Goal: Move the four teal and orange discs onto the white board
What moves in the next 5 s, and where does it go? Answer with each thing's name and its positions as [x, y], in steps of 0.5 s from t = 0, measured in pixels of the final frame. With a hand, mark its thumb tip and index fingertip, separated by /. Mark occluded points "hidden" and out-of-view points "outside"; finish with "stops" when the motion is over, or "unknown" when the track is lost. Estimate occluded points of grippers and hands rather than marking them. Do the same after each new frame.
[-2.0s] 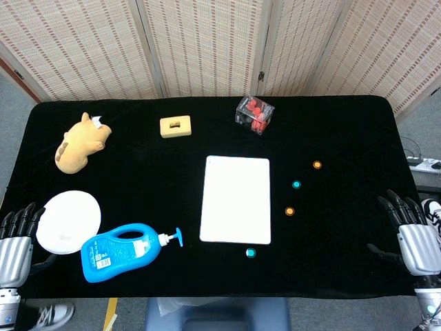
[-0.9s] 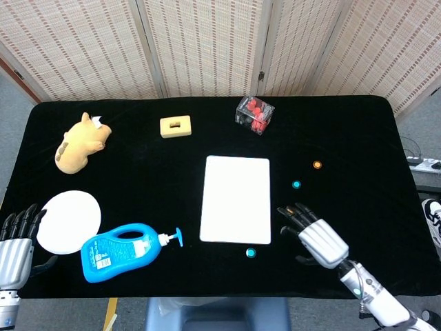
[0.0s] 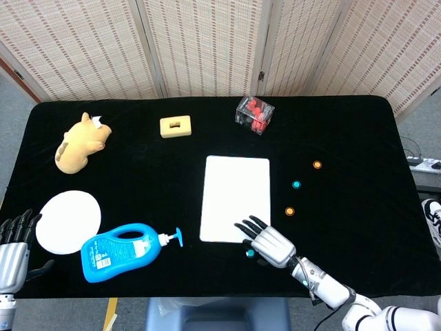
teal disc: [251, 253] [251, 253] [251, 253] [248, 246] [242, 235] [236, 230] stops
teal disc: [296, 185] [296, 185] [296, 185] [296, 185] [296, 185] [296, 185] [296, 185] [296, 185] [296, 185] [295, 185] [280, 198]
right robot hand: [258, 261]/[245, 248] [255, 259]/[243, 248] [253, 257]/[244, 248] [251, 250]/[243, 242] [249, 238]/[239, 224] [251, 225]/[236, 204] [279, 204]/[270, 183] [298, 192]/[294, 176] [297, 190]/[295, 178] [296, 190]/[293, 180] [283, 203]/[278, 194]

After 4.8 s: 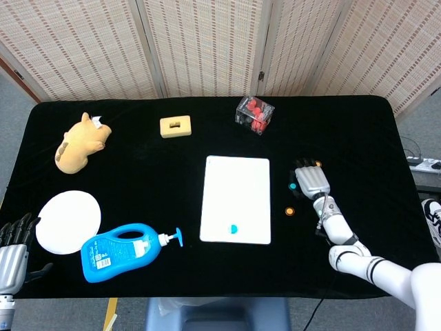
teal disc: [293, 186] [266, 212] [255, 222] [246, 229] stops
orange disc: [289, 211] hidden hidden [289, 211] [289, 211] hidden [289, 211] [289, 211] [288, 211] [272, 208] [249, 203]
right robot hand: [294, 191]/[291, 181] [269, 217]/[263, 208] [258, 227]/[251, 218] [249, 234]/[242, 225] [256, 227]/[245, 213] [286, 209]/[278, 192] [297, 215]/[290, 200] [293, 218]/[287, 205] [292, 217]/[287, 206] [275, 213]/[269, 203] [252, 209]/[246, 199]

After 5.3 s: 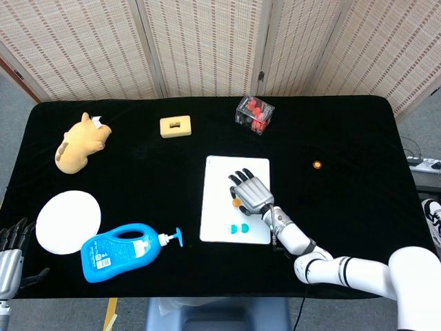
right robot hand: [240, 207]/[234, 198] [240, 203]/[229, 185] [262, 192]/[253, 169] [298, 177]/[297, 155] [314, 172]/[314, 156] [318, 170]/[317, 158] [316, 169]/[316, 160] [315, 173]/[314, 163] [321, 177]/[319, 162] [322, 175]/[321, 163] [314, 175]/[312, 166]

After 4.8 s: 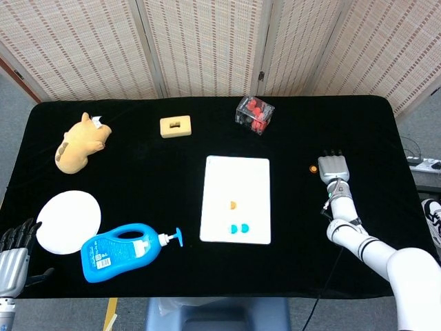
orange disc: [314, 169] hidden [311, 174] [311, 174] [311, 174] [311, 175] [309, 177] [287, 182] [257, 195] [245, 203] [244, 205]
right robot hand: [317, 173]/[316, 164] [309, 177]/[307, 168] [311, 181]/[307, 165] [311, 181]/[309, 166] [313, 180]/[311, 169] [312, 180]/[310, 170] [311, 181]/[308, 172] [290, 188]/[286, 177] [260, 200]/[255, 191] [248, 207]/[242, 198] [247, 210]/[241, 201]

